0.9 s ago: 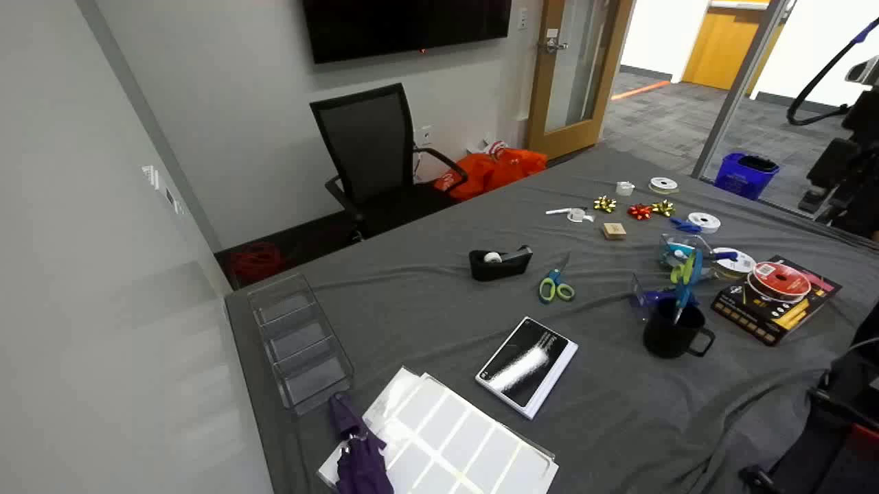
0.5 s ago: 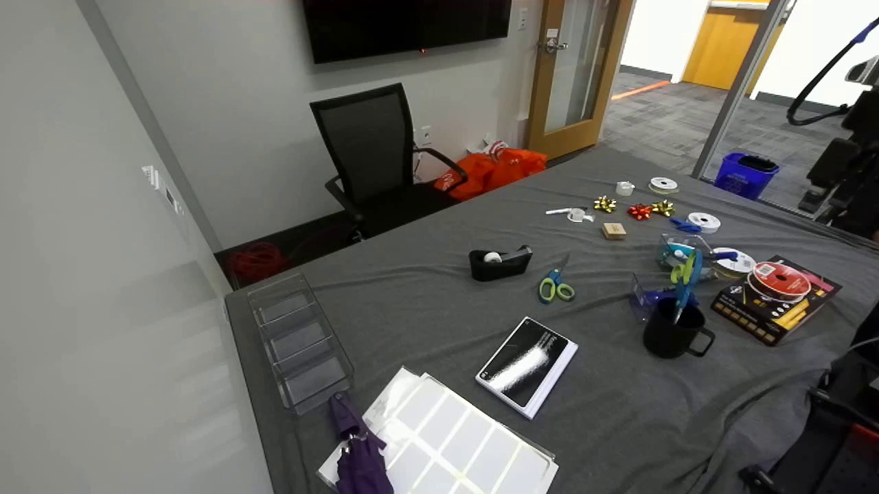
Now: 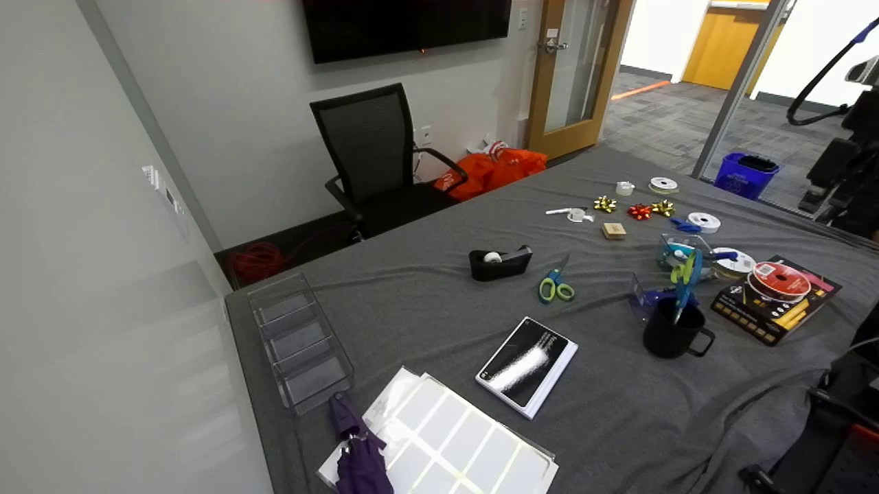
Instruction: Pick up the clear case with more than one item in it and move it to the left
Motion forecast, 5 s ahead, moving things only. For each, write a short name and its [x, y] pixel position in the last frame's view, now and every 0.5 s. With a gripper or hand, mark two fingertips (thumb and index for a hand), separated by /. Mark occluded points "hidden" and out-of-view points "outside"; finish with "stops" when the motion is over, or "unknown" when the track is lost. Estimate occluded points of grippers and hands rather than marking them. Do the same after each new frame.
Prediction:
gripper: [835, 203]/[809, 208] [835, 203]/[809, 208] [835, 203]/[809, 208] [820, 200]/[791, 207] [793, 194]/[759, 202] [758, 202]/[723, 203] [751, 211]/[717, 213] [749, 213]/[715, 215] [745, 214]/[711, 216] [728, 234]/[693, 237] [717, 249]/[694, 250]

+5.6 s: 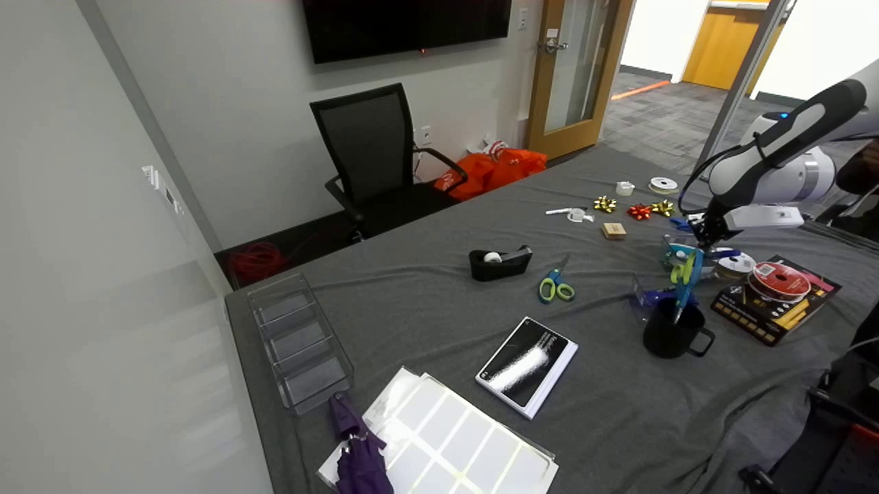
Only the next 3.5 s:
clear plastic case with teal and blue items: [684, 257] [676, 252] [658, 246] [635, 237] [613, 239] [608, 249] stops
human hand: [868, 143]/[860, 156] [861, 135]/[855, 147] [839, 129]/[832, 142] [809, 122]/[800, 140] [797, 133]/[790, 148] [807, 140]/[797, 154] [829, 134]/[820, 145] [843, 126]/[836, 136]
gripper: [705, 249]/[702, 249] [697, 246]/[695, 246] [682, 238]/[681, 238] [658, 231]/[656, 230] [634, 237]/[632, 236] [631, 251]/[629, 250] [638, 248]/[621, 242] [665, 236]/[630, 226]

